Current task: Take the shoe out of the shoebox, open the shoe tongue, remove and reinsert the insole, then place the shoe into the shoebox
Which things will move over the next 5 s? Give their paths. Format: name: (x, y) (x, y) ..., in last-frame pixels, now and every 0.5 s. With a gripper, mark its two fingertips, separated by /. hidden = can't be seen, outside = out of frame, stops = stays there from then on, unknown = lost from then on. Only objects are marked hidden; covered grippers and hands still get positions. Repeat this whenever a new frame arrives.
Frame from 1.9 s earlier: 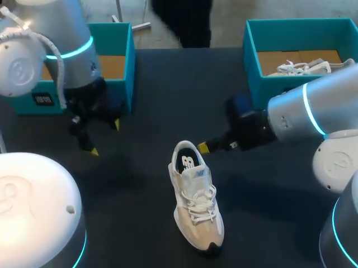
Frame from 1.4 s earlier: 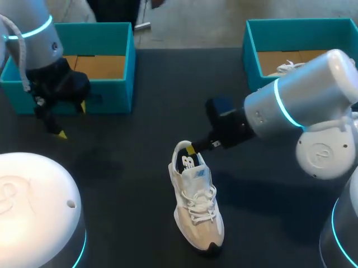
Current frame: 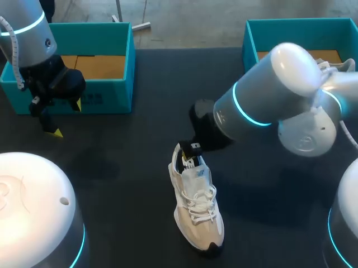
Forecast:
robot's right gripper: (184, 158)/(184, 158) (186, 158)/(186, 158) (187, 159)/(187, 159) (188, 156)/(188, 156) (186, 158)/(186, 158) (185, 158)/(185, 158) (193, 159)/(193, 159) (193, 161)/(193, 161) (195, 162)/(195, 162) (196, 167)/(196, 167) (194, 164)/(194, 164)

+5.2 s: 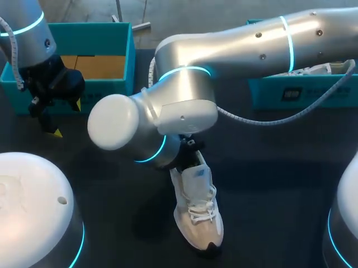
robot's right gripper: (195, 163)/(195, 163) (197, 171)/(197, 171) (189, 167)/(189, 167) (194, 157)/(194, 157) (195, 161)/(195, 161) (192, 165)/(192, 165) (191, 165)/(191, 165) (189, 169)/(189, 169) (192, 169)/(192, 169) (188, 174)/(188, 174) (186, 170)/(186, 170)

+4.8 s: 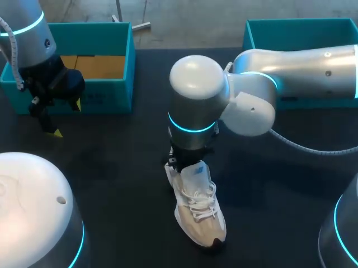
robot's right gripper: (185, 173)/(185, 173) (189, 166)/(189, 166) (187, 173)/(197, 170) (177, 180)/(204, 173) (174, 184)/(204, 176) (174, 187)/(205, 179) (175, 194)/(207, 185) (189, 197)/(209, 190) (196, 185)/(203, 182) (188, 179)/(196, 176) (184, 181)/(192, 178)

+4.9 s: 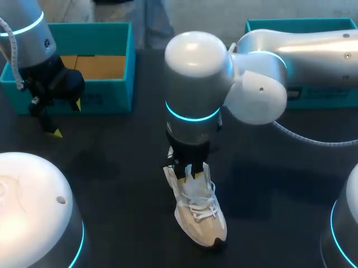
white and beige sneaker: (195, 196) (195, 196) (195, 196) (195, 196) (195, 196) (195, 196) (195, 196) (195, 196) (195, 196) (192, 188) (200, 173)
robot's right gripper: (184, 181)/(192, 178) (180, 178)/(189, 175) (178, 172)/(191, 160) (176, 175)/(185, 154) (177, 161)/(177, 137) (179, 155)/(175, 131) (184, 159)/(178, 136) (184, 158)/(176, 137) (182, 161)/(176, 143) (178, 154)/(177, 151) (188, 133)/(188, 130)

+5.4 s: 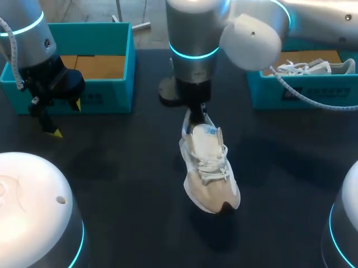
white and beige sneaker: (210, 164) (220, 147) (236, 123) (252, 101) (262, 86) (289, 50) (304, 29) (313, 17) (319, 13) (315, 5) (311, 1)
robot's left gripper: (76, 112)/(60, 135) (67, 109)/(56, 132) (40, 92)/(43, 111) (17, 81)/(33, 91) (9, 73)/(31, 80) (3, 65)/(28, 71) stops
robot's right gripper: (196, 123)/(195, 120) (203, 116)/(203, 112) (227, 80)/(226, 76) (241, 63)/(241, 60) (250, 48)/(250, 45) (285, 9)/(285, 6) outside outside outside outside outside

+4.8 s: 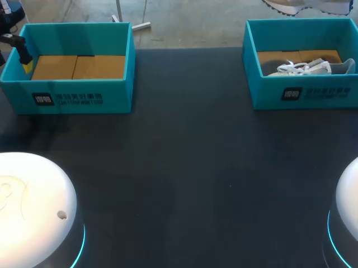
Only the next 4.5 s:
white and beige sneaker: (310, 0) (313, 3) (313, 9) (311, 19) (311, 22) (308, 27) (308, 34) (305, 39) (304, 44) (304, 47)
robot's right gripper: outside outside outside (352, 18)/(356, 17) (352, 19)/(355, 18) (347, 25)/(350, 24) (347, 32)/(350, 32) (344, 40)/(347, 39) (341, 48)/(344, 48) (343, 50)/(346, 50)

